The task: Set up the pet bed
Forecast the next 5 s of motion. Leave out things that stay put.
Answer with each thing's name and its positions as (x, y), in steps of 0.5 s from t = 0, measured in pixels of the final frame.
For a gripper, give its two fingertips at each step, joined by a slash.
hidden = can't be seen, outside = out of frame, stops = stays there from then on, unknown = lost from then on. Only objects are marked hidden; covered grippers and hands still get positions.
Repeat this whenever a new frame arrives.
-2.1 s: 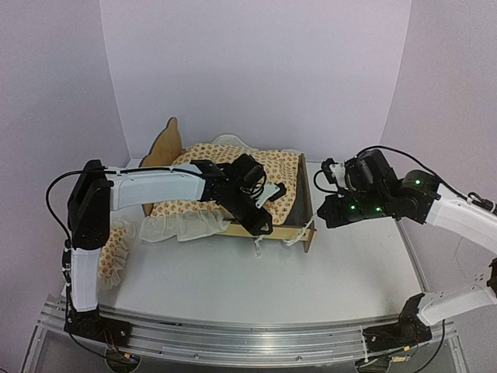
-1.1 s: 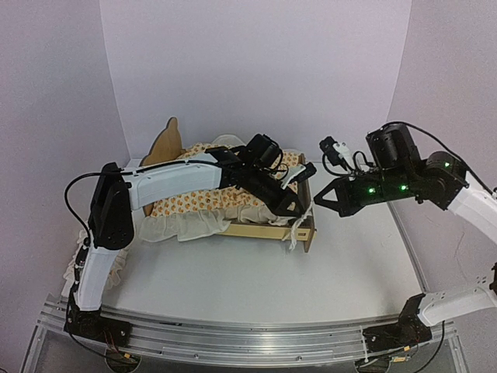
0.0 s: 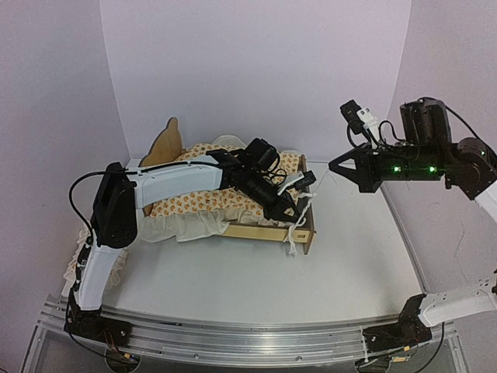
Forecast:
robot's left gripper: (301, 221)/(301, 222) (282, 245)/(282, 245) (282, 212)/(281, 232) (295, 211)/(292, 228) (279, 222)/(279, 222) (258, 243)/(258, 243) (252, 248)/(252, 248) (247, 251)/(247, 253) (247, 250)/(240, 265) (282, 226)/(288, 233) (282, 250)/(290, 256)
robot's right gripper: (329, 165)/(329, 165) (325, 192)/(326, 191) (299, 189)/(299, 189) (286, 188)/(286, 187) (288, 206)/(301, 201) (278, 273)/(297, 257) (279, 273)/(293, 260) (287, 273)/(287, 273) (305, 273)/(305, 272) (306, 253)/(306, 253) (306, 246)/(307, 246)

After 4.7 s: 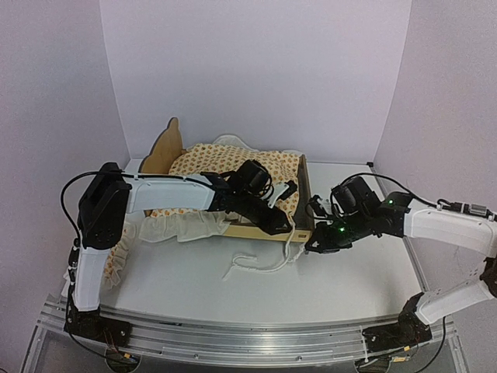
wooden pet bed frame: (224, 192) (224, 192) (225, 190) (228, 184) stops
robot's left gripper: (283, 228)/(290, 232) (273, 263)/(284, 270) (275, 251)/(285, 256) (282, 242)/(290, 243) (285, 245)/(288, 246) (280, 243)/(286, 248) (299, 212)/(285, 234) (300, 213)/(288, 226) (303, 207)/(294, 218) (299, 215)/(298, 216) (292, 216)/(292, 216)
robot's right gripper: (306, 247)/(306, 247) (306, 248)/(306, 248) (305, 249)/(306, 249) (314, 269)/(314, 269) (316, 267)/(316, 267) (320, 266)/(320, 266) (318, 257)/(319, 257) (315, 252)/(315, 252) (314, 252)/(314, 252) (311, 252)/(312, 252) (314, 227)/(314, 227)

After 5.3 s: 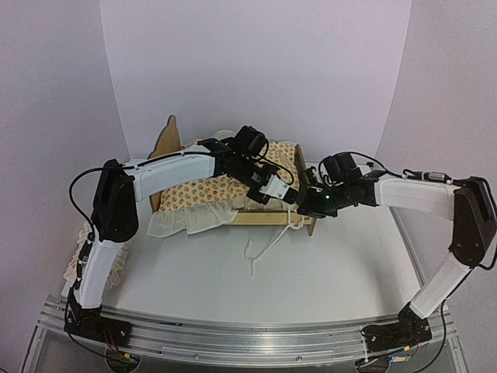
wooden pet bed frame: (229, 183) (229, 183) (229, 183) (229, 183) (229, 183) (229, 183) (224, 187) (213, 197) (206, 202) (211, 198) (213, 196)
large patterned ruffled cushion with ties: (227, 182) (227, 182) (227, 182) (227, 182) (227, 182) (227, 182) (223, 187) (214, 197) (208, 202) (209, 198) (210, 197)
robot's left gripper: (287, 199)/(287, 200) (283, 208)/(283, 208) (278, 207)/(277, 208) (273, 201)/(267, 214) (240, 210)/(238, 219) (247, 213)/(247, 225) (254, 208)/(261, 216) (265, 211)/(268, 214) (263, 215)/(264, 216) (256, 222)/(257, 227) (256, 222)/(258, 229)
robot's right gripper: (298, 211)/(298, 211) (277, 206)/(277, 206) (269, 222)/(269, 222) (262, 217)/(262, 217) (262, 217)/(262, 217) (260, 218)/(260, 218) (263, 221)/(264, 221) (269, 224)/(269, 224) (268, 221)/(269, 221) (269, 224)/(269, 224) (264, 224)/(264, 224)

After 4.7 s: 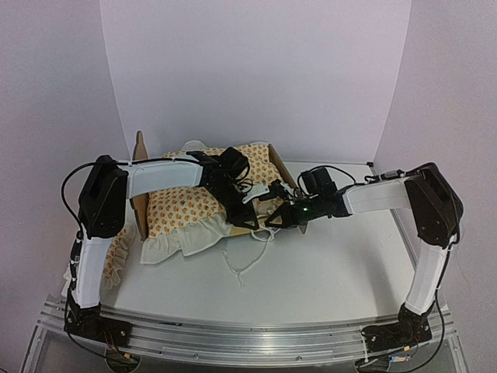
large patterned ruffled cushion with ties: (210, 197) (210, 197) (210, 197) (210, 197) (210, 197) (210, 197) (210, 195) (211, 188) stops
robot's left gripper: (255, 221)/(258, 229) (257, 220)/(260, 229) (256, 219)/(258, 231) (242, 198)/(243, 213) (261, 234)/(255, 249) (255, 209)/(260, 221) (229, 219)/(233, 235) (210, 227)/(210, 230) (221, 206)/(220, 225) (229, 227)/(236, 233) (216, 240)/(228, 241)
robot's right gripper: (266, 224)/(266, 224) (260, 224)/(261, 224) (257, 222)/(257, 222) (265, 226)/(265, 226) (268, 228)/(268, 228) (268, 225)/(268, 225) (268, 224)/(268, 224) (257, 223)/(258, 222) (244, 224)/(244, 224) (246, 229)/(246, 229) (246, 228)/(247, 228)

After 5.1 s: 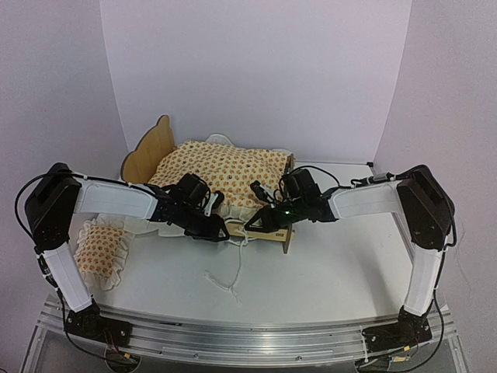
robot's left gripper: (217, 237)/(228, 238) (225, 214)/(234, 217) (227, 213)/(235, 218) (231, 217)/(233, 219) (234, 219)/(235, 219) (243, 216)/(243, 216) (248, 216)/(248, 216) (251, 218)/(251, 218) (240, 213)/(240, 213) (244, 218)/(244, 218) (245, 220)/(245, 220)
robot's right gripper: (246, 228)/(247, 228) (246, 229)/(247, 229) (246, 229)/(246, 229) (246, 229)/(246, 229) (248, 227)/(248, 227) (241, 217)/(241, 217) (232, 215)/(232, 215) (235, 217)/(237, 216) (248, 219)/(252, 220) (251, 217)/(258, 219) (249, 205)/(257, 211)

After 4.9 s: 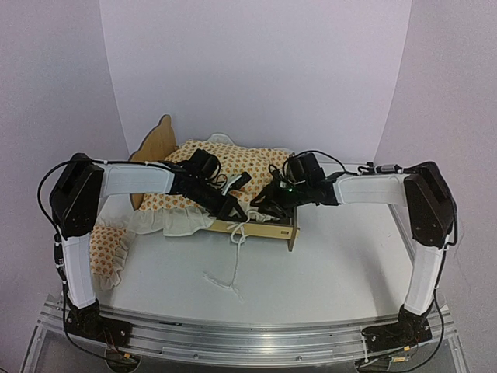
robot's left gripper: (245, 220)/(246, 220) (245, 218)/(247, 219) (239, 198)/(240, 212) (229, 206)/(226, 228) (230, 218)/(228, 229) (231, 221)/(231, 222) (229, 217)/(228, 217) (228, 211)/(228, 211) (228, 211)/(228, 211) (230, 207)/(230, 207) (244, 207)/(244, 208)
robot's right gripper: (251, 205)/(259, 211) (249, 216)/(251, 218) (250, 217)/(252, 218) (250, 217)/(252, 218) (250, 217)/(252, 218) (250, 217)/(252, 218) (251, 211)/(258, 212) (244, 262)/(246, 244) (227, 289)/(221, 270) (234, 284)/(234, 284) (284, 208)/(284, 208)

